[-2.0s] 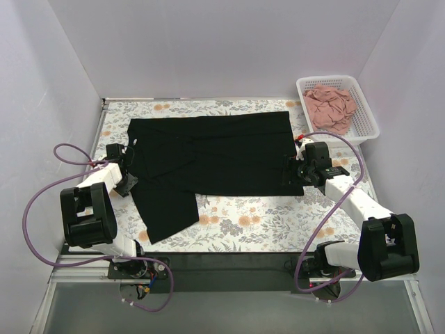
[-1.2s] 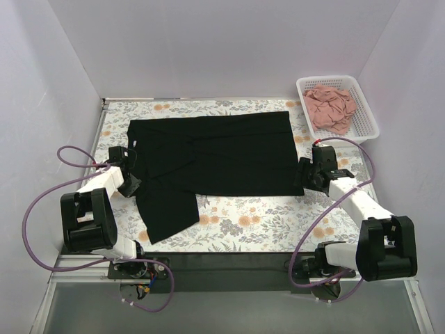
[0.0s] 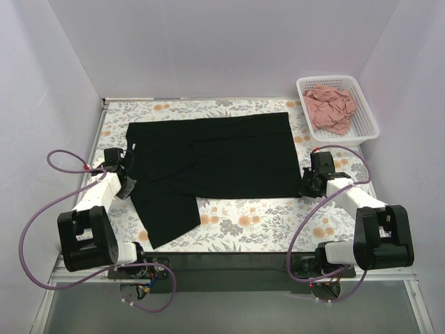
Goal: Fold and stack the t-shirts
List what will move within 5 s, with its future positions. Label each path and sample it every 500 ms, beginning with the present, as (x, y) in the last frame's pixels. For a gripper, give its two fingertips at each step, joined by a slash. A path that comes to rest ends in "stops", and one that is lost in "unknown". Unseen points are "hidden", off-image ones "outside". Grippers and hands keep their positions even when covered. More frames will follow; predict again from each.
black t-shirt: (205, 167) (202, 167) (201, 159) (200, 154) (200, 152) stops
robot's left gripper: (130, 192)/(130, 192) (126, 186)/(126, 186) (123, 172)/(123, 172) (126, 160)/(126, 160) (127, 155)/(127, 155) (128, 152)/(128, 152) (128, 150)/(128, 150) (128, 153)/(128, 144) (137, 175)/(139, 155) (146, 202)/(149, 189) (148, 199)/(150, 191)
robot's right gripper: (303, 192)/(303, 192) (303, 177)/(303, 177) (299, 154)/(299, 154) (297, 151)/(297, 151) (297, 146)/(297, 146) (297, 146)/(297, 146) (297, 144)/(297, 144) (290, 143)/(298, 145) (256, 138)/(270, 138) (206, 177)/(215, 174) (184, 186)/(192, 183)

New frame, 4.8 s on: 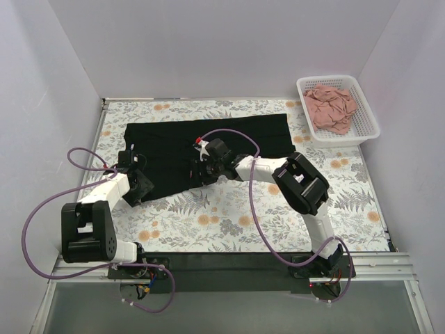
black t-shirt: (200, 150) (200, 150) (203, 147) (208, 144) (208, 143) (208, 143) (208, 143) (209, 144) (209, 144) (209, 146) (212, 158)
robot's left gripper: (147, 202)/(150, 190) (150, 194)/(151, 193) (150, 175)/(150, 175) (150, 131)/(150, 131) (158, 120)/(158, 120) (153, 121)/(153, 121) (151, 123)/(152, 121) (136, 140)/(137, 121) (131, 167)/(133, 152) (125, 167)/(125, 166) (121, 186)/(121, 178)
robot's right gripper: (189, 186)/(198, 183) (182, 185)/(187, 183) (186, 178)/(186, 178) (188, 138)/(188, 138) (195, 125)/(196, 125) (195, 125)/(196, 124) (204, 143)/(209, 141) (249, 136)/(260, 135) (268, 154)/(277, 155) (279, 156)/(287, 159) (287, 180)/(297, 184)

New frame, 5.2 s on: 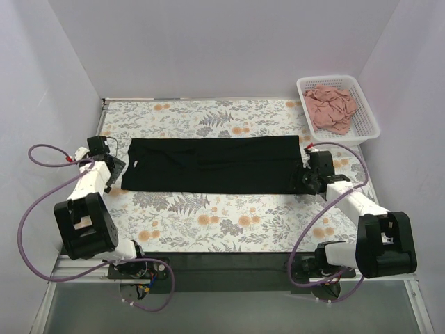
black t-shirt: (213, 165) (214, 165) (217, 168) (222, 179) (218, 188) (223, 191) stops
robot's left gripper: (117, 185)/(115, 169) (152, 170)/(154, 158) (161, 178)/(163, 166) (171, 143)/(176, 130) (194, 132)/(203, 118) (200, 127)/(211, 111) (177, 119)/(187, 99) (148, 167)/(159, 148) stops
robot's right gripper: (286, 185)/(299, 188) (257, 180)/(268, 176) (257, 193)/(269, 187) (221, 231)/(229, 223) (191, 238)/(197, 229) (214, 213)/(223, 203) (239, 240)/(247, 232) (234, 238)/(240, 232) (235, 237)/(237, 235) (235, 236)/(235, 236) (232, 238)/(234, 237)

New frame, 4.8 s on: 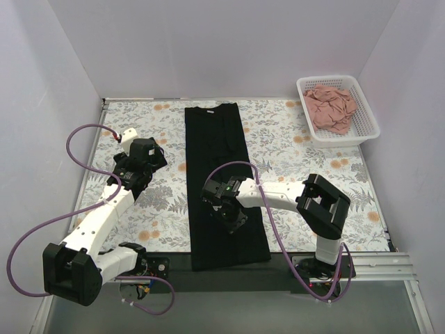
robot's left gripper: (146, 171)/(156, 152) (148, 170)/(159, 152) (153, 171)/(164, 152) (175, 178)/(186, 161) (180, 183)/(192, 166) (179, 182)/(190, 165) (176, 184)/(188, 167) (176, 183)/(187, 167) (177, 183)/(187, 168) (193, 137)/(197, 129) (201, 124)/(203, 121)
robot's right gripper: (234, 237)/(234, 237) (230, 241)/(235, 237) (234, 220)/(239, 216) (242, 143)/(250, 142) (228, 139)/(237, 137) (219, 143)/(228, 137) (231, 143)/(240, 138) (251, 145)/(261, 142) (236, 124)/(243, 122) (231, 128)/(236, 126) (233, 129)/(238, 128)

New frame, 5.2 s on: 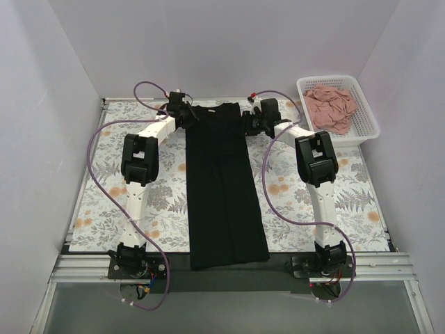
black t-shirt: (222, 189) (222, 189) (222, 189) (222, 189) (222, 189) (223, 183) (223, 178) stops
robot's left gripper: (199, 122)/(200, 120) (193, 121)/(195, 114) (191, 127)/(197, 113) (209, 135)/(217, 125) (224, 138)/(231, 132) (228, 128)/(241, 118) (206, 137)/(219, 120) (186, 222)/(201, 205) (191, 242)/(200, 231) (195, 245)/(200, 239) (200, 243)/(201, 243)
robot's right gripper: (235, 131)/(240, 131) (243, 130)/(248, 131) (244, 128)/(249, 128) (244, 155)/(250, 155) (251, 180)/(256, 180) (258, 194)/(267, 193) (257, 220)/(268, 217) (262, 237)/(271, 234) (263, 237)/(263, 237) stops

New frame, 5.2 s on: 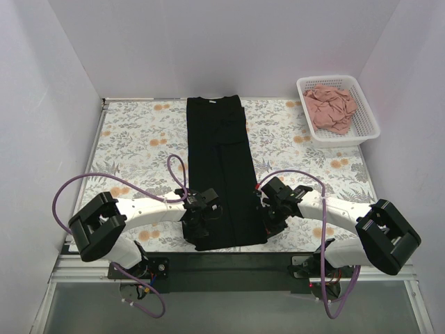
black t-shirt: (223, 177) (223, 186) (220, 162) (219, 153) (218, 150) (218, 150) (218, 150) (218, 150) (215, 152) stops
robot's left gripper: (201, 243)/(201, 243) (202, 252)/(202, 252) (198, 192)/(198, 192) (191, 156)/(191, 156) (194, 156)/(194, 156) (188, 159)/(196, 148) (208, 176)/(208, 176) (212, 188)/(212, 188) (210, 194)/(210, 194) (201, 180)/(201, 179) (195, 191)/(195, 191)
robot's right gripper: (263, 238)/(263, 238) (270, 243)/(270, 243) (255, 181)/(255, 181) (251, 153)/(251, 153) (246, 150)/(246, 150) (244, 150)/(252, 148) (225, 160)/(225, 160) (220, 157)/(222, 157) (221, 122)/(229, 119) (236, 158)/(243, 156) (251, 185)/(255, 186)

